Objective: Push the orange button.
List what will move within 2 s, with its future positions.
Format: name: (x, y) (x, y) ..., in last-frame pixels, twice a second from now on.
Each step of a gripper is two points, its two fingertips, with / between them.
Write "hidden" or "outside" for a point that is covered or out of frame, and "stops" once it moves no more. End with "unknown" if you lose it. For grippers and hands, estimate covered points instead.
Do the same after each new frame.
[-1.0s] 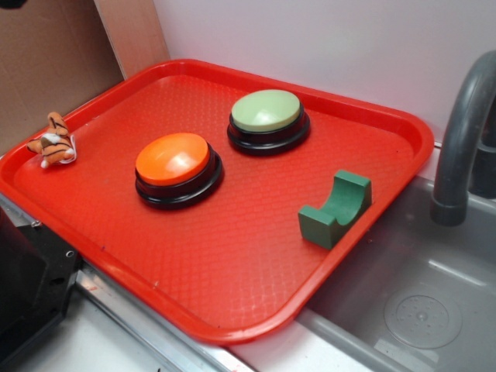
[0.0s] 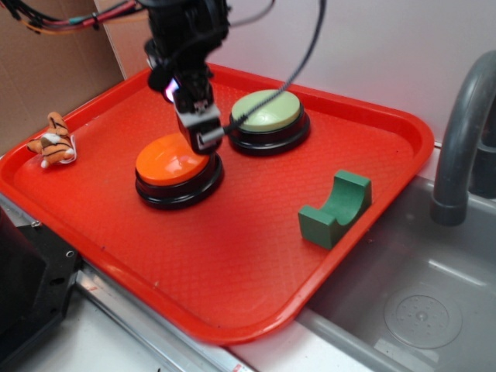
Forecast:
robot's right gripper: (174, 90)/(202, 125) (179, 137)/(196, 169) (165, 126)/(181, 158) (171, 92)/(189, 123) (168, 77)/(188, 105)

